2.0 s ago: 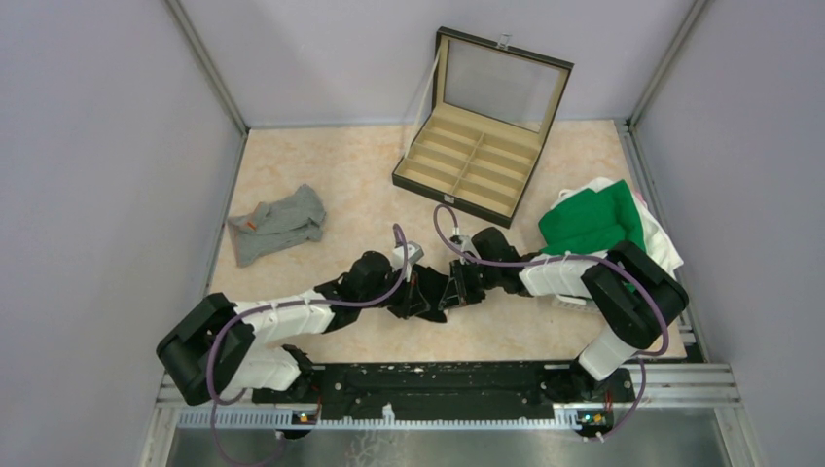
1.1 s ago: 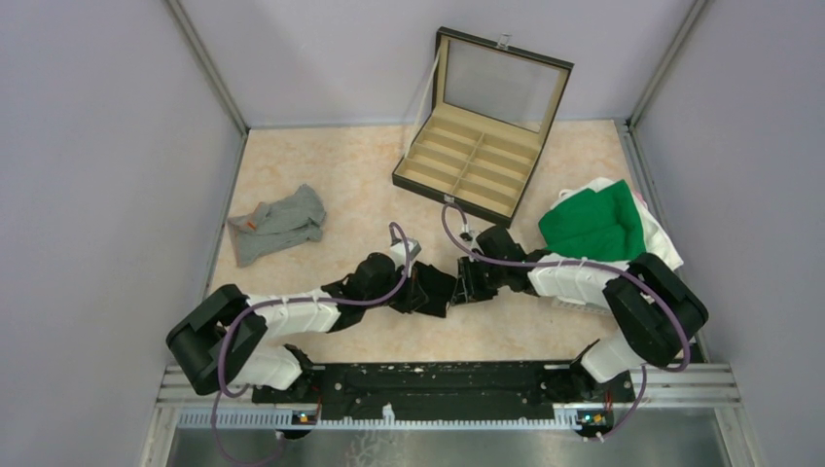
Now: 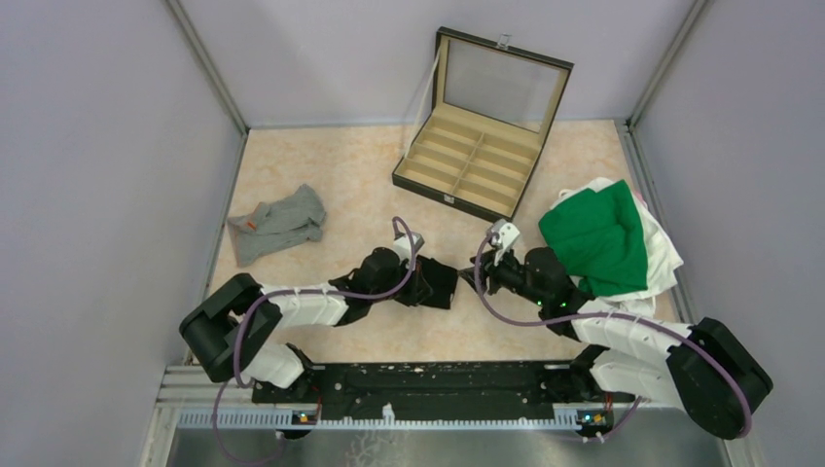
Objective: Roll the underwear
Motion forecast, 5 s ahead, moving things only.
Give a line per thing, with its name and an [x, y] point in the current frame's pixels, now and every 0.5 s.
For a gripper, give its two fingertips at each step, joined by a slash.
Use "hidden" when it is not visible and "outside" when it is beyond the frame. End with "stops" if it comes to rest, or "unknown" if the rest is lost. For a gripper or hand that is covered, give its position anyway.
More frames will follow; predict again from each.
black underwear: [433, 283] [434, 280] [436, 277] [437, 276] [432, 276] [423, 291] [416, 308] stops
robot's left gripper: [431, 290]/[431, 290] [431, 290]/[431, 290] [433, 286]/[433, 286] [434, 285]/[434, 285] [430, 281]/[430, 281] [415, 281]/[415, 281] [411, 294]/[411, 294] [408, 298]/[408, 298] [408, 296]/[408, 296] [409, 278]/[409, 278] [420, 292]/[420, 292]
robot's right gripper: [459, 269]/[469, 259] [442, 306]/[444, 286] [445, 313]/[444, 293] [446, 300]/[445, 284] [441, 290]/[441, 288] [430, 306]/[430, 304] [425, 325]/[425, 324] [424, 327]/[425, 326] [427, 324]/[427, 323] [432, 317]/[433, 317] [431, 314]/[432, 314]

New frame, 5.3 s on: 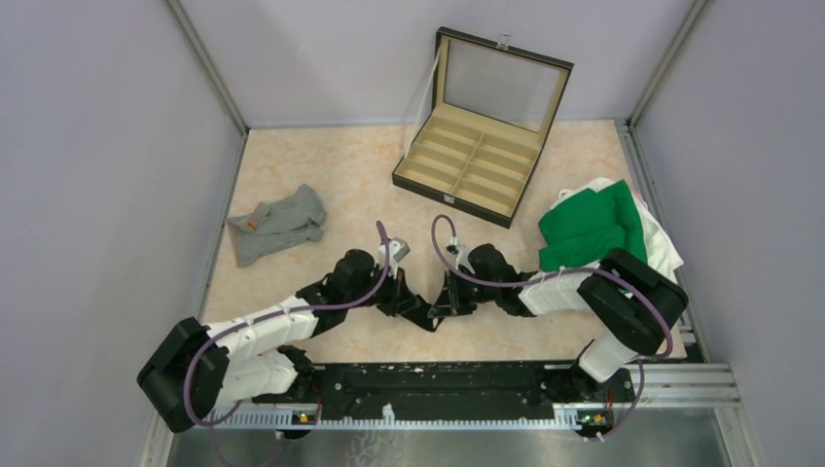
robot's right gripper: [432, 314]/[433, 313] [432, 311]/[435, 310] [442, 304]/[452, 302] [440, 293]/[446, 290] [429, 304]/[429, 303] [428, 310]/[429, 309] [429, 289]/[441, 282] [442, 264]/[461, 253] [441, 261]/[469, 249] [435, 279]/[456, 267] [421, 302]/[438, 290]

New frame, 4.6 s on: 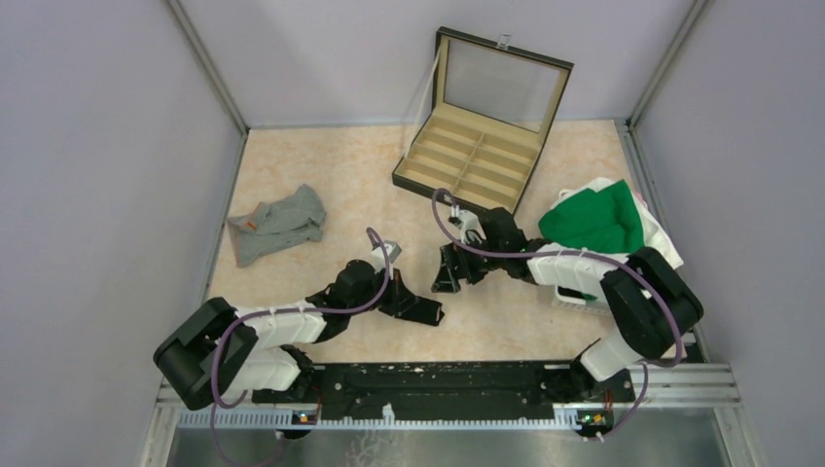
black underwear: [419, 308] [419, 308] [419, 309] [422, 312] [426, 312] [435, 294] [444, 277] [444, 291] [437, 310] stops
robot's left gripper: [418, 300]/[418, 300] [418, 300]/[418, 300] [418, 300]/[418, 300] [417, 301]/[417, 301] [403, 271]/[403, 271] [388, 286]/[388, 286] [404, 301]/[404, 301] [407, 302]/[407, 302] [425, 310]/[425, 310] stops
robot's right gripper: [432, 289]/[451, 278] [418, 301]/[433, 290] [420, 307]/[429, 301] [422, 308]/[423, 308] [432, 309]/[432, 309] [438, 279]/[439, 279] [454, 274]/[455, 274] [455, 304]/[456, 304] [443, 307]/[443, 307] [439, 309]/[440, 308] [436, 312]/[442, 309]

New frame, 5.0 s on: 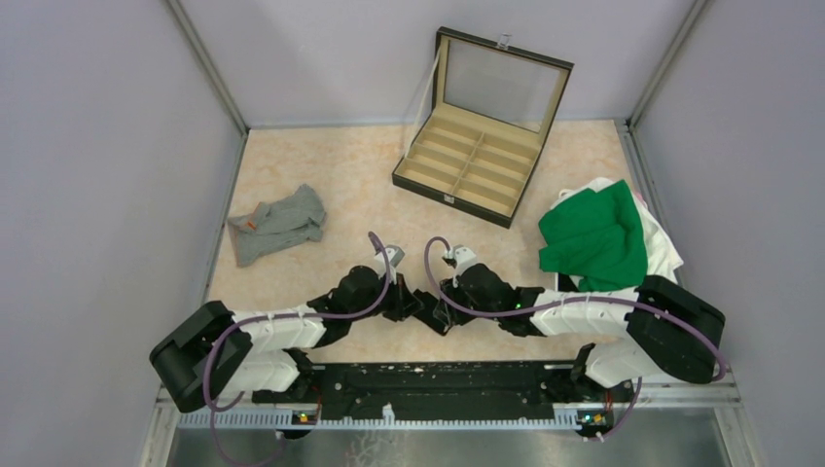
black underwear: [433, 312] [433, 312] [433, 312] [433, 312] [433, 312] [441, 285] [463, 236] [495, 175] [503, 159] stops
robot's left gripper: [423, 305]/[423, 305] [423, 304]/[423, 304] [422, 304]/[422, 304] [422, 304]/[422, 304] [421, 304]/[421, 304] [403, 264]/[403, 264] [382, 285]/[386, 285] [365, 287]/[382, 286] [357, 285]/[382, 283] stops
robot's right gripper: [435, 312]/[443, 309] [433, 304]/[459, 290] [428, 312]/[447, 298] [423, 311]/[433, 301] [425, 311]/[430, 306] [434, 301]/[439, 297] [472, 208]/[481, 208] [505, 169]/[515, 168] [509, 125]/[517, 120] [498, 144]/[503, 138] [498, 158]/[502, 151]

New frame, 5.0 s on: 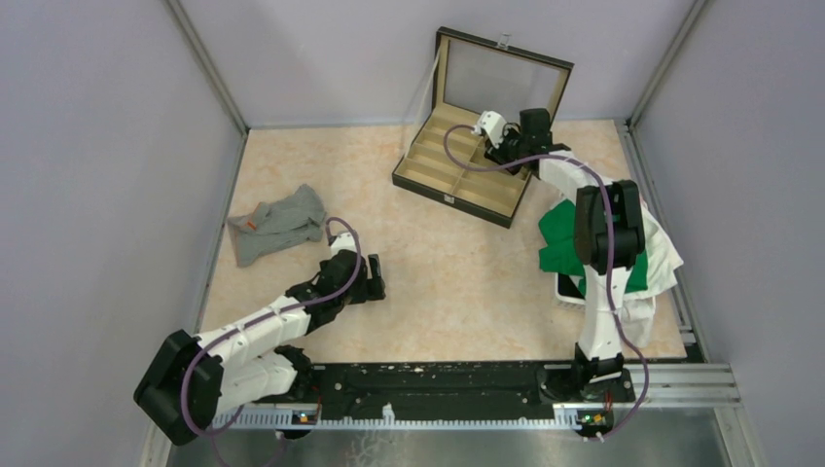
grey striped underwear: [277, 224] [277, 224] [277, 224] [277, 224] [277, 224] [277, 224] [277, 224] [277, 224] [278, 224] [306, 237] [353, 259]
robot's left gripper: [351, 287]/[382, 284] [351, 288]/[382, 284] [352, 289]/[383, 286] [352, 289]/[383, 286] [353, 286]/[385, 283] [354, 282]/[386, 279] [341, 244]/[375, 235] [296, 225]/[326, 206] [301, 224]/[323, 210] [328, 217]/[328, 217] [414, 281]/[414, 281]
robot's right gripper: [498, 158]/[502, 151] [496, 161]/[500, 154] [498, 171]/[501, 164] [497, 174]/[501, 166] [495, 172]/[503, 156] [496, 148]/[507, 131] [511, 129]/[533, 125] [513, 201]/[531, 204] [514, 223]/[532, 225] [522, 228]/[537, 229] [523, 241]/[539, 241]

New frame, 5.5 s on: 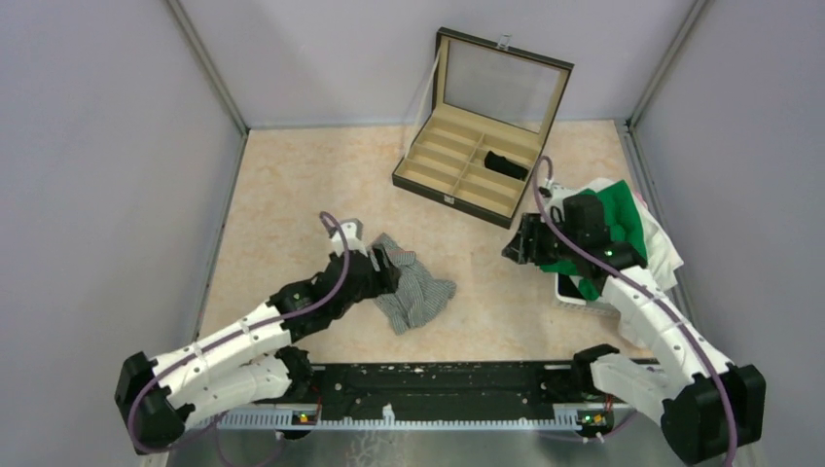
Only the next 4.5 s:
grey striped underwear: [405, 284] [405, 284] [405, 284] [405, 284] [405, 284] [405, 284] [405, 284] [413, 278] [416, 265] [413, 259]
robot's left gripper: [372, 275]/[399, 271] [333, 281]/[357, 269] [333, 284]/[351, 272] [337, 271]/[346, 264] [346, 263]/[346, 263] [346, 262]/[346, 262] [348, 261]/[348, 261] [351, 262]/[351, 262] [360, 232]/[360, 232] [336, 221]/[336, 221]
robot's right gripper: [503, 252]/[519, 251] [425, 252]/[440, 248] [412, 250]/[425, 250] [412, 249]/[423, 249] [408, 252]/[421, 250] [409, 256]/[422, 255] [406, 254]/[414, 254] [413, 248]/[413, 248] [436, 214]/[436, 214] [481, 230]/[481, 230]

